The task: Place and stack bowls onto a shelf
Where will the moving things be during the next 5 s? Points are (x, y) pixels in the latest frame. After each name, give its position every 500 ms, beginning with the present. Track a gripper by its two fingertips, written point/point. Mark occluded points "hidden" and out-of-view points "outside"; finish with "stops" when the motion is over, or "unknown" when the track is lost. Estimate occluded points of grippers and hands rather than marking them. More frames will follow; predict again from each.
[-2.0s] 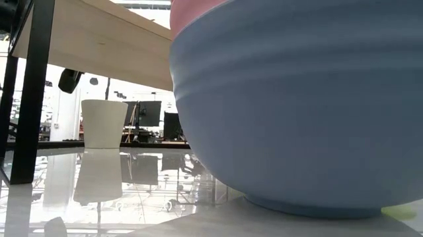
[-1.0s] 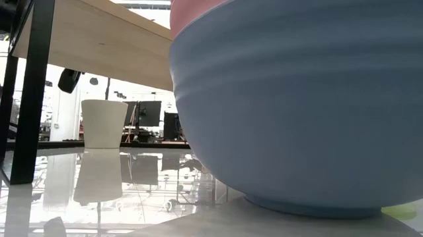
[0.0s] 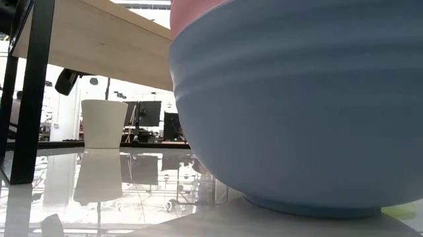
left gripper: (116, 73)/(118, 69) (116, 73)/(118, 69) (116, 75)/(118, 71) (116, 75)/(118, 71) (116, 75)/(118, 71) (117, 77)/(119, 72) (118, 78)/(119, 73) stops

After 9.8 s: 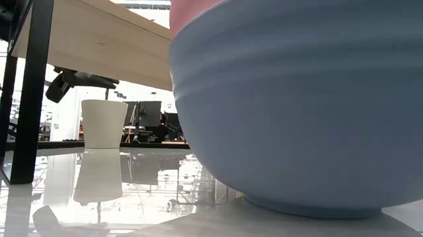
left gripper: (116, 88)/(119, 82) (114, 91)/(117, 86) stops

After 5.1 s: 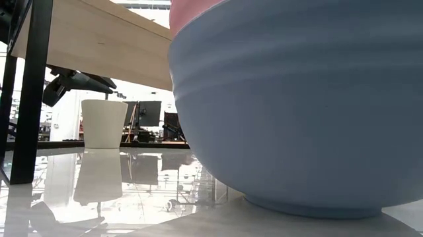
blue bowl: (308, 99) (308, 99) (308, 99) (308, 99) (311, 99) (311, 99) (311, 99) (335, 102) (346, 105) stops
pink bowl: (297, 63) (297, 63) (297, 63) (297, 63) (302, 64) (301, 63) (300, 62) (326, 61) (338, 65) stops

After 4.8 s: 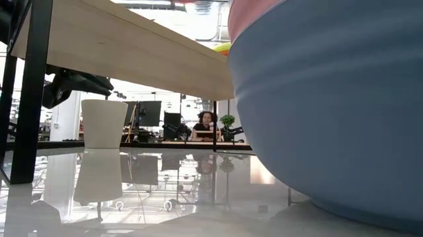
orange bowl: (184, 1) (178, 9) (173, 16) (167, 21) (162, 21) stops
left gripper: (111, 94)/(114, 88) (111, 94)/(114, 88) (111, 94)/(114, 88) (111, 94)/(114, 88) (111, 94)/(114, 88) (110, 89)/(112, 83) (105, 66)/(108, 61) outside outside (101, 51)/(105, 46) (101, 52)/(105, 47)

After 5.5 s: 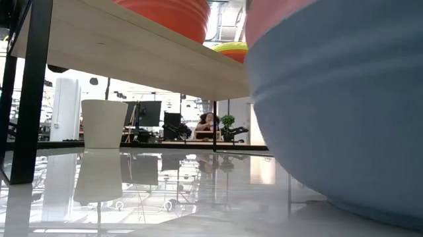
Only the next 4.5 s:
blue bowl: (357, 108) (378, 105) stops
pink bowl: (351, 69) (373, 70) stops
dark green bowl: (344, 33) (347, 16) hidden hidden (175, 1) hidden hidden hidden hidden hidden
right gripper: outside outside outside outside (213, 4)/(206, 1) (210, 7)/(203, 3) (208, 8)/(199, 3) (209, 5)/(197, 1) (208, 5)/(194, 1) (205, 15)/(189, 8)

